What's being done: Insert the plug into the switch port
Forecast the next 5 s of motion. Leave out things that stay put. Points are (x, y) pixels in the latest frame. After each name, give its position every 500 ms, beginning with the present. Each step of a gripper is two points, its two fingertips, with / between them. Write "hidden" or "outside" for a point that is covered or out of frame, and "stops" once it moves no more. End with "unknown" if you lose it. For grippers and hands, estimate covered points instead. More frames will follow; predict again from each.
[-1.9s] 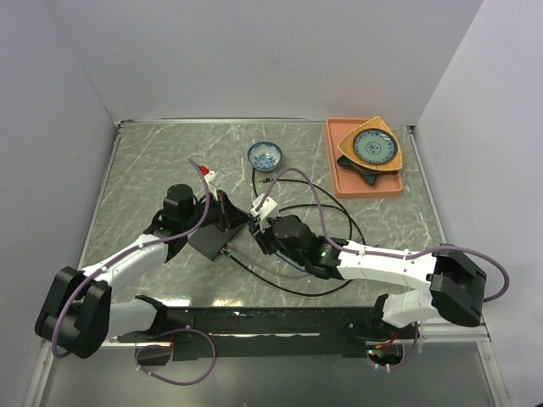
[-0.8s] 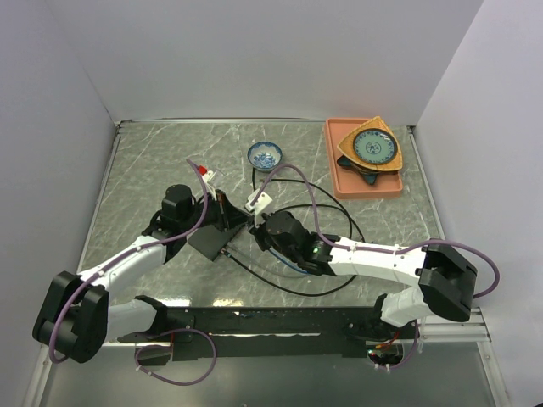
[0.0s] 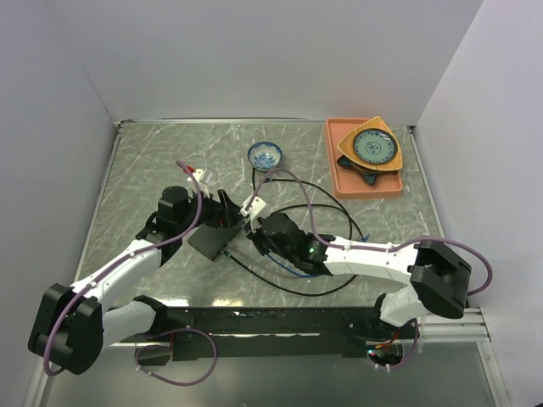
black network switch: (216, 233) (216, 233) (216, 233) (216, 233) (216, 233) (217, 233) (218, 232) (219, 231) (219, 229) (219, 226) (218, 222)
robot's left gripper: (228, 207)/(247, 211) (205, 206)/(226, 203) (198, 218)/(216, 212) (203, 222)/(217, 217) (203, 223)/(217, 217) (204, 223)/(217, 218) (205, 222)/(218, 217) (209, 220)/(221, 215) (210, 218)/(220, 215) (210, 216)/(220, 214) (210, 213)/(219, 211)
robot's right gripper: (250, 233)/(250, 233) (250, 239)/(250, 239) (248, 247)/(248, 247) (245, 246)/(245, 246) (242, 242)/(242, 242) (243, 241)/(243, 241) (242, 240)/(242, 240) (242, 239)/(242, 239) (242, 237)/(242, 237) (241, 234)/(241, 234) (240, 230)/(240, 230)

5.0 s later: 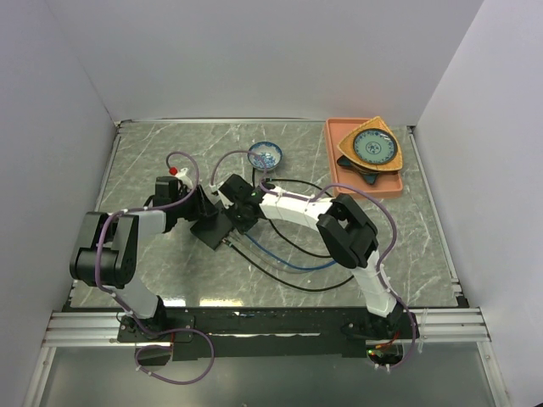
robot's left gripper: (210, 213)/(219, 211) (210, 210)/(219, 209) (211, 208)/(219, 206) (214, 204)/(222, 203) (215, 202)/(224, 201) (212, 206)/(229, 204) (202, 216)/(225, 210) (188, 201)/(212, 193) (173, 190)/(197, 182) (167, 192)/(190, 183) (170, 193)/(193, 185)
robot's right gripper: (240, 230)/(240, 230) (239, 229)/(239, 229) (239, 226)/(239, 226) (240, 223)/(240, 223) (240, 222)/(240, 222) (237, 227)/(240, 225) (220, 227)/(237, 210) (238, 204)/(262, 190) (252, 201)/(277, 192) (247, 202)/(270, 193) (250, 198)/(266, 193)

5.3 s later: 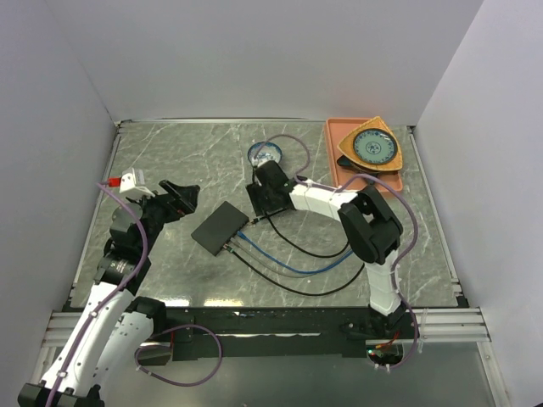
robot's left gripper: (173, 193)/(196, 185) (179, 193)/(202, 187) (181, 192)/(204, 185) (183, 191)/(205, 185) (183, 191)/(206, 185) (182, 192)/(205, 186) (183, 192)/(206, 186) (185, 192)/(208, 187) (182, 193)/(205, 188) stops
robot's right gripper: (258, 211)/(277, 204) (259, 218)/(280, 205) (264, 220)/(284, 205) (263, 218)/(283, 203) (263, 223)/(278, 209) (271, 216)/(271, 216) (299, 173)/(299, 173) (306, 176)/(308, 175) (274, 189)/(296, 178) (259, 191)/(277, 180) (252, 196)/(264, 189)

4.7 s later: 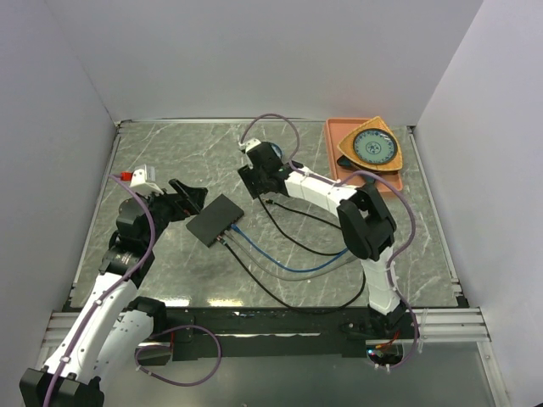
short black cable: (302, 224) (302, 224) (302, 224) (304, 225) (306, 231) (306, 238) (304, 239) (303, 239) (304, 238) stops
robot's left gripper: (181, 194)/(205, 188) (180, 195)/(204, 189) (177, 195)/(202, 190) (177, 195)/(201, 189) (178, 194)/(202, 189) (181, 194)/(204, 188) (180, 194)/(203, 188) (176, 195)/(200, 189) (175, 195)/(199, 189) (183, 197)/(206, 191) (218, 195)/(232, 194)
robot's right gripper: (254, 191)/(270, 181) (254, 197)/(263, 192) (256, 196)/(256, 196) (259, 200)/(259, 200) (261, 205)/(261, 205) (248, 247)/(251, 243) (232, 237)/(244, 224) (227, 230)/(235, 222) (234, 223)/(234, 223) (251, 214)/(251, 214) (254, 217)/(254, 217)

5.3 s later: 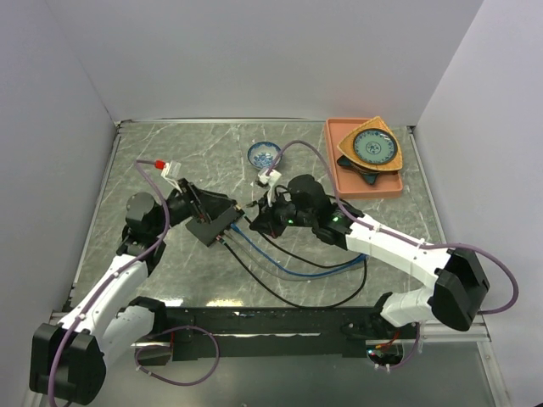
robot's left gripper: (226, 196)/(235, 200) (230, 200)/(235, 211) (235, 207)/(236, 213) (236, 210)/(236, 211) (230, 188)/(230, 188) (223, 188)/(223, 188) (225, 191)/(225, 190) (226, 190)/(226, 190) (225, 190)/(226, 190) (216, 192)/(228, 184) (207, 197)/(225, 187)
robot's right gripper: (251, 225)/(251, 225) (248, 231)/(248, 231) (248, 232)/(248, 232) (248, 232)/(250, 224) (251, 215)/(266, 195) (233, 200)/(255, 178) (226, 203)/(240, 188) (230, 200)/(233, 196) (231, 198)/(231, 198) (241, 204)/(241, 204) (264, 227)/(264, 227)

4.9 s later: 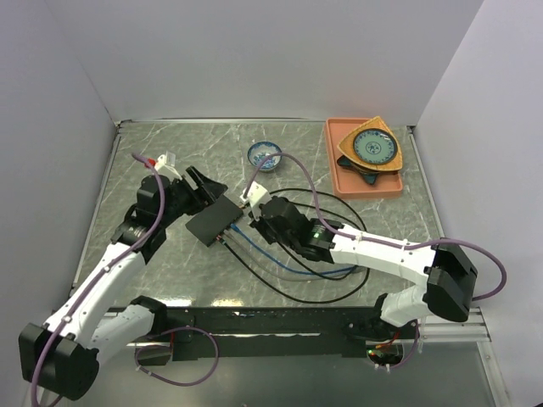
robot's left gripper: (209, 195)/(225, 186) (199, 208)/(221, 198) (195, 213)/(217, 203) (198, 212)/(217, 204) (203, 213)/(220, 206) (203, 213)/(221, 207) (204, 213)/(221, 206) (206, 212)/(221, 207) stops
robot's right gripper: (260, 222)/(260, 222) (265, 235)/(265, 235) (259, 230)/(259, 230) (254, 229)/(254, 229) (251, 228)/(251, 228) (249, 228)/(249, 228) (248, 226)/(248, 226) (248, 226)/(248, 226) stops

